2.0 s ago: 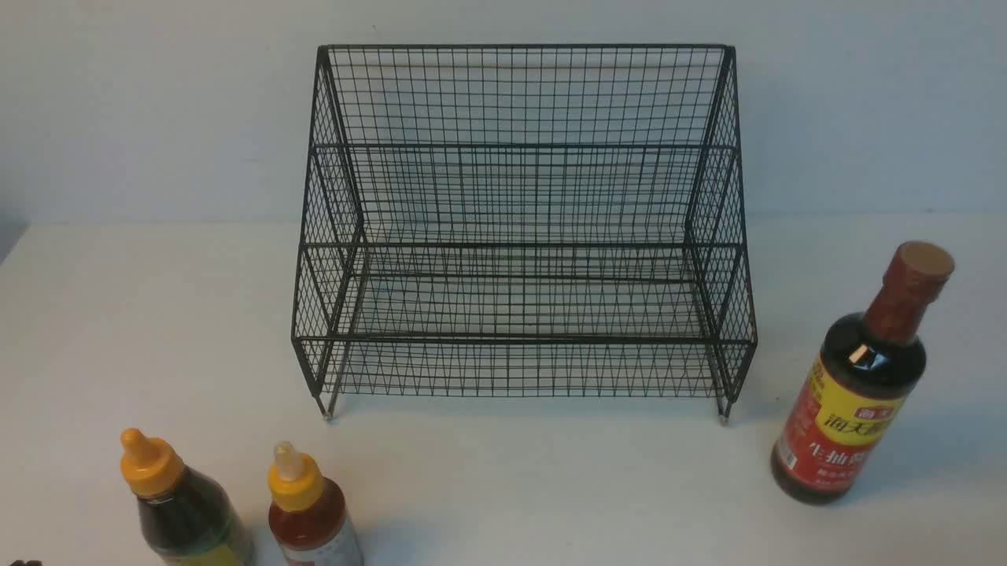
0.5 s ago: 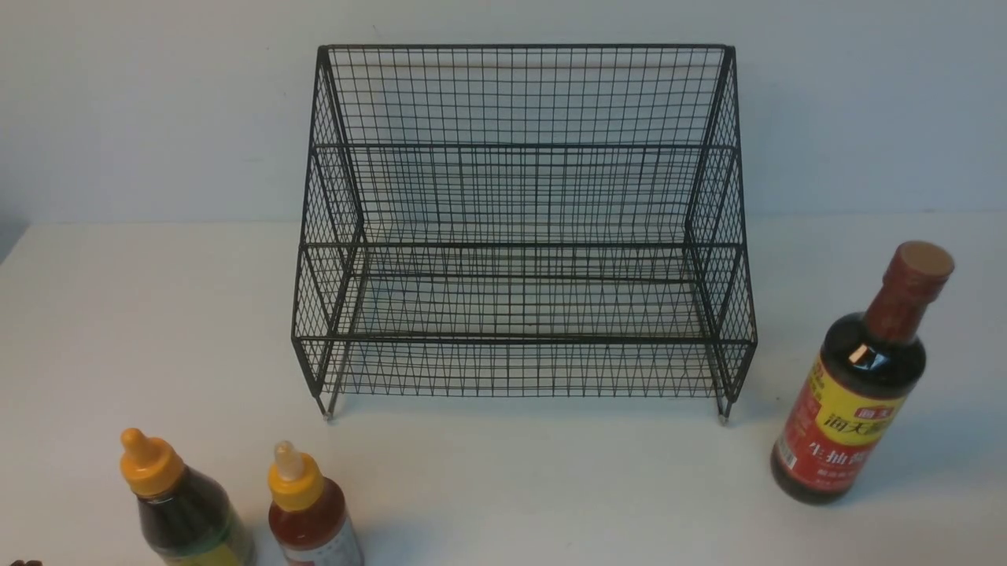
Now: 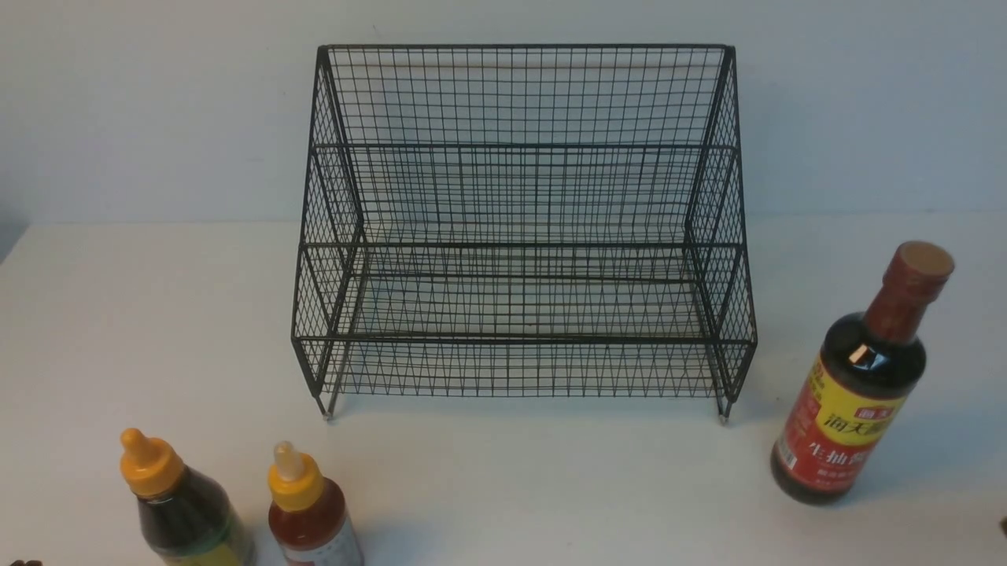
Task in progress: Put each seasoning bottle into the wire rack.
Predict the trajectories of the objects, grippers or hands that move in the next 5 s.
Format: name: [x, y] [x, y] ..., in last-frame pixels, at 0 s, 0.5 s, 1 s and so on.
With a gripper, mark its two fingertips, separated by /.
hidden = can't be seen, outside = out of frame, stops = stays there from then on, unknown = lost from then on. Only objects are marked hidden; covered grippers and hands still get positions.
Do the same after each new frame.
tall soy sauce bottle: [858, 385] [858, 385] [858, 385] [858, 385] [858, 385] [862, 389] [874, 399] [890, 213] [748, 109] [703, 145] [683, 215]
robot's right gripper: outside outside outside [962, 318]/[977, 316] [917, 308]/[995, 300] [858, 292]/[938, 284] [873, 300]/[908, 294] [952, 102]/[994, 93] outside [695, 48]/[721, 30] [664, 127]/[686, 112]

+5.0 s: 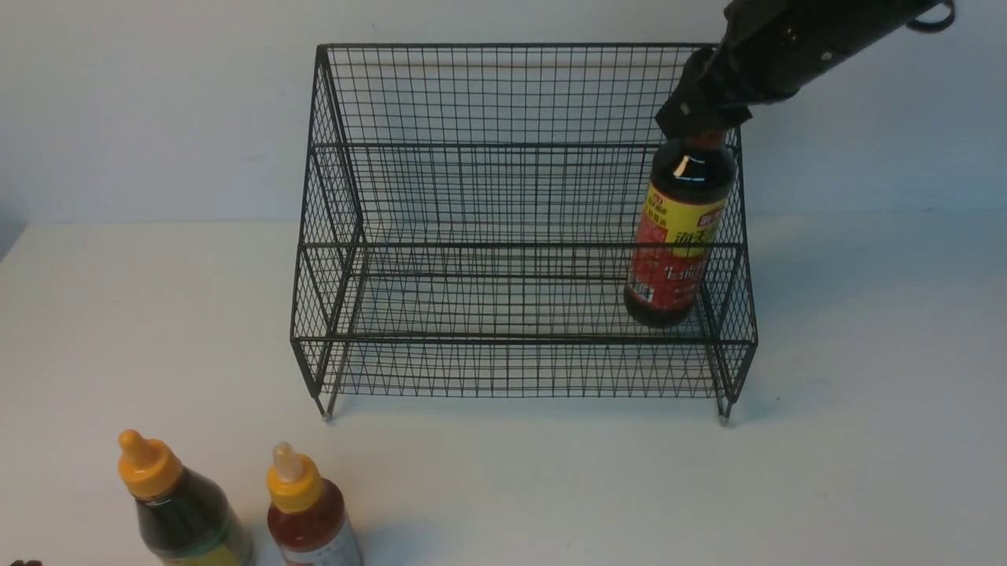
robot's right gripper: [664, 127]/[686, 112] [670, 73]/[732, 42] outside outside outside outside outside outside outside stops

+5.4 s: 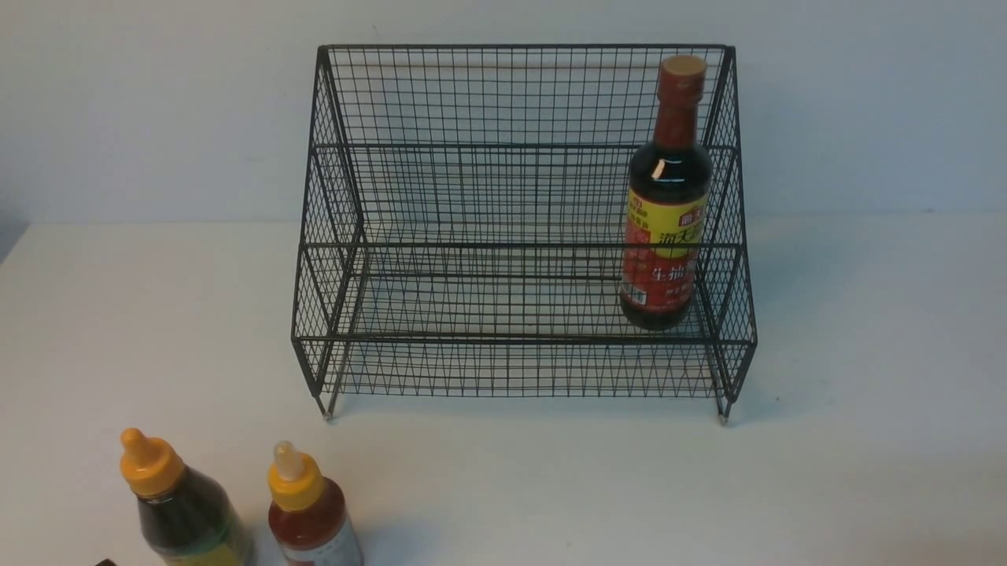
dark oyster sauce squeeze bottle: [187, 514] [187, 514] [187, 514] [187, 514] [187, 514] [187, 514] [187, 514] [187, 514] [179, 504] [198, 435] [264, 289]
robot's left gripper: outside [144, 561]/[144, 561] [172, 546]/[172, 546] [196, 537]/[196, 537] [67, 377]/[122, 369] [83, 415]/[173, 406] [88, 435]/[176, 428] [133, 444]/[211, 444] [127, 485]/[182, 485] [108, 292]/[161, 289] [248, 76]/[295, 74]

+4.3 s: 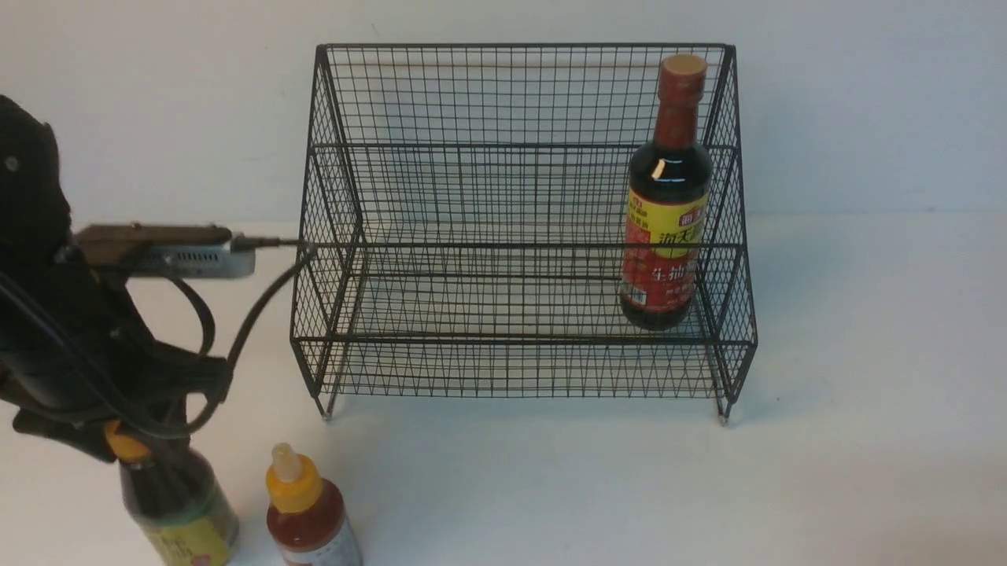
dark oyster sauce squeeze bottle: [171, 494] [238, 348] [304, 202] [334, 145] [340, 147] [345, 147] [349, 149] [356, 166] [359, 208] [362, 250] [367, 250]
robot's left gripper: [126, 455]/[175, 456] [170, 99]/[222, 97] [296, 81]/[339, 81] [314, 87]/[355, 88] [328, 88]/[367, 90] [327, 79]/[366, 81] [307, 48]/[348, 49] [329, 90]/[367, 92] [321, 141]/[358, 144] [334, 202]/[373, 206] [288, 100]/[366, 106]

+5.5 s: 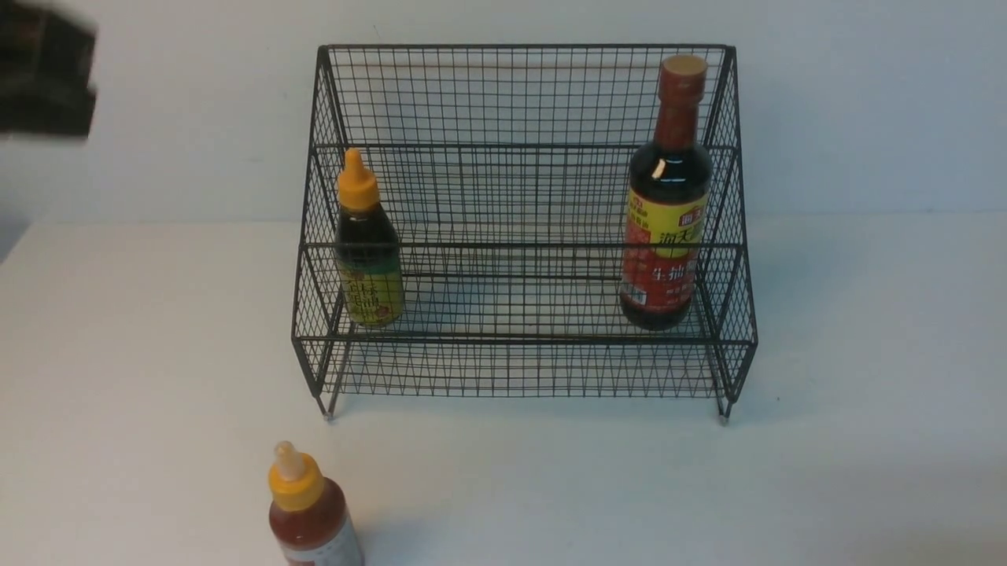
red sauce squeeze bottle: [312, 520] [312, 520] [312, 520] [307, 477] [295, 369] [301, 250] [320, 184] [301, 233] [318, 276] [328, 268] [338, 277]
robot's left gripper: [86, 143]/[86, 143] [161, 466]/[217, 466] [232, 476]/[321, 473] [262, 489]/[345, 488] [248, 503]/[291, 505] [221, 116]/[271, 115] [301, 154]/[345, 155] [248, 193]/[294, 199] [285, 231]/[326, 239] [300, 211]/[339, 219] [314, 230]/[351, 238]

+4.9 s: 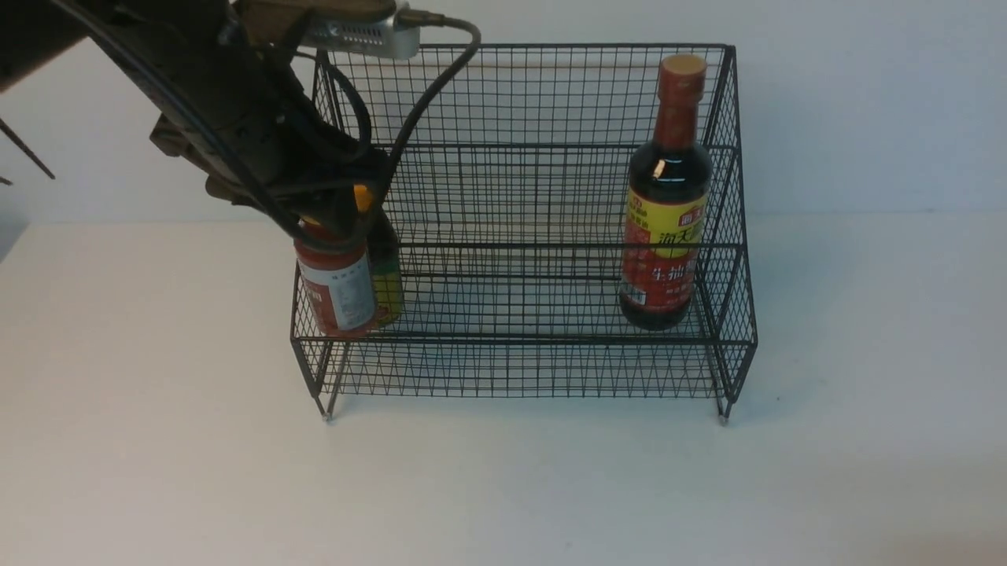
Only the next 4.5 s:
red sauce squeeze bottle: [335, 266] [348, 303] [360, 307] [369, 308] stops
robot's left gripper: [307, 218]/[346, 225] [327, 266]/[363, 272] [300, 248]/[376, 259] [250, 125]/[278, 132] [75, 311]/[75, 311] [133, 499]/[133, 499] [134, 502]/[134, 502] [120, 435]/[120, 435] [57, 491]/[57, 491] [29, 564]/[29, 564]

